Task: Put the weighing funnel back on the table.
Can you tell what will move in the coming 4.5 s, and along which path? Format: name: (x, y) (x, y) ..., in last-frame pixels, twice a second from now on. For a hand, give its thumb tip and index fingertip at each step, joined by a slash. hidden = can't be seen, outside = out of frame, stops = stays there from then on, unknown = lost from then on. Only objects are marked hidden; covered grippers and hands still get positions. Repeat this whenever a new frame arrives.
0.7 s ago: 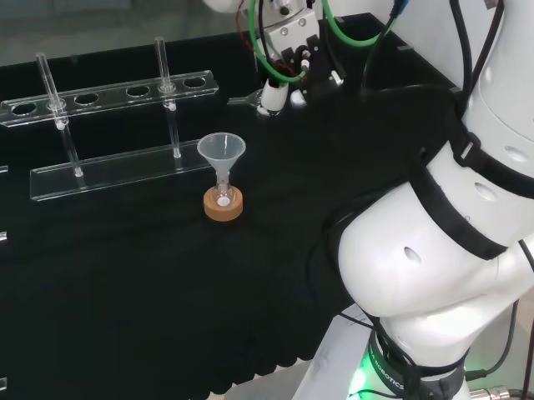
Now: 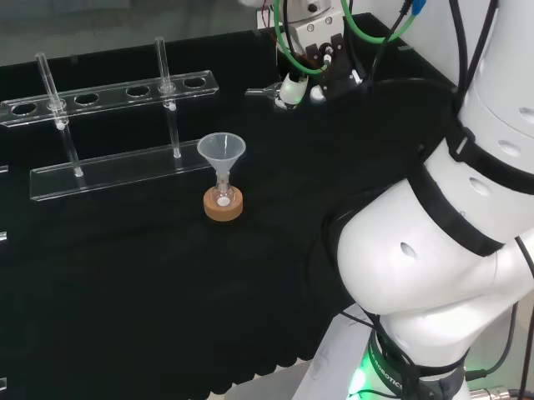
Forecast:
glass weighing funnel: (270, 92) (274, 97) (276, 103) (274, 112) (273, 122) (273, 130) (271, 136) (270, 140) stops
robot hand: (282, 105)/(283, 82) (285, 110)/(286, 88) (287, 116)/(288, 94) (285, 123)/(285, 102) (283, 130)/(283, 111) (282, 138)/(283, 120) (280, 143)/(281, 126) (280, 146)/(280, 128) (278, 144)/(278, 127) (275, 141)/(275, 125)

